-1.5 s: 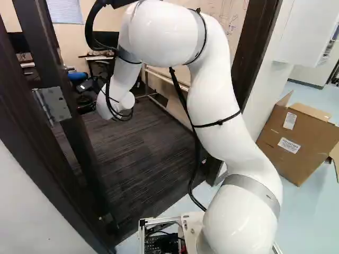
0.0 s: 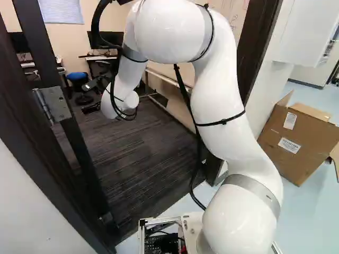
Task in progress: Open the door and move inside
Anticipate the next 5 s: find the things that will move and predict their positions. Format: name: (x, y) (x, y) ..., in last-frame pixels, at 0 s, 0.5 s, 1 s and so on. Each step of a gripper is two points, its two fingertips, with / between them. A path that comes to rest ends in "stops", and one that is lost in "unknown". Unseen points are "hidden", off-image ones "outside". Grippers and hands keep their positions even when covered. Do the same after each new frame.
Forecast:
robot's right gripper: (83, 108)/(102, 96) (86, 107)/(104, 96) (95, 105)/(114, 94) (111, 102)/(130, 93) (132, 101)/(152, 95) (153, 105)/(173, 100) (166, 110)/(188, 107) (173, 114)/(196, 112) (175, 115)/(198, 114) stops

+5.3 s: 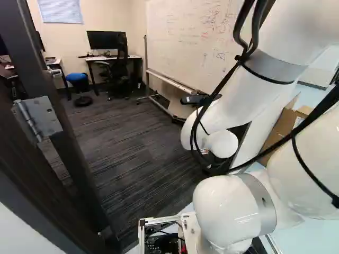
dark door with silver lever handle: (53, 108) (59, 111) (66, 114) (76, 119) (81, 123) (77, 130) (71, 137) (66, 144) (57, 153) (45, 164) (32, 175)

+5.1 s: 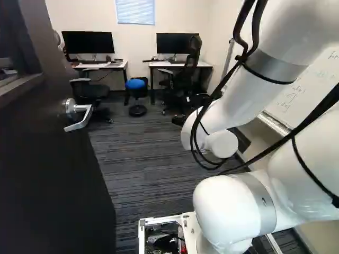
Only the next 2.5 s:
dark door with silver lever handle: (29, 177) (16, 202) (12, 228) (12, 243) hidden hidden

